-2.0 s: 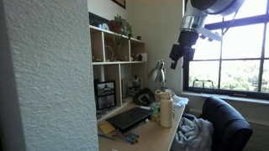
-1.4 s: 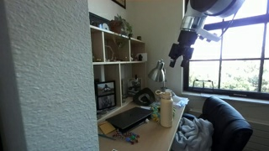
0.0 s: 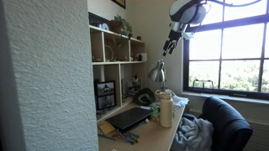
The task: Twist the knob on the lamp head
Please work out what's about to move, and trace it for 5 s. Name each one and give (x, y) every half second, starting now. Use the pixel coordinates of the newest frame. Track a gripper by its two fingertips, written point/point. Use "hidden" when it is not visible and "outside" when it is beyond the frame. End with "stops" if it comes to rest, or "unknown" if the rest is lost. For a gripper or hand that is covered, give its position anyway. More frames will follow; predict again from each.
gripper: (170, 53)/(165, 55) (166, 57)/(160, 59) (166, 58)/(160, 60) (165, 60)/(159, 61) (165, 60)/(158, 61) (162, 61)/(159, 62) (162, 61)/(161, 61) stops

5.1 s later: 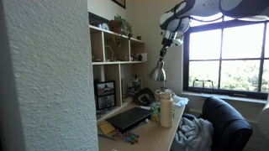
gripper: (161, 60)/(161, 61) (161, 60)/(161, 60) (161, 60)/(161, 60) (161, 60)/(161, 60) (161, 60)/(161, 60) (162, 60)/(162, 60) (163, 59)/(163, 60) (164, 59)/(163, 60) (165, 58)/(162, 59) (167, 55)/(161, 56) (169, 52)/(163, 53)

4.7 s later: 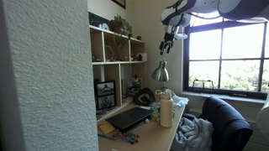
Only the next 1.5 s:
gripper: (167, 53)/(162, 55) (171, 52)/(165, 54) (177, 55)/(170, 57) (180, 59)/(173, 61)

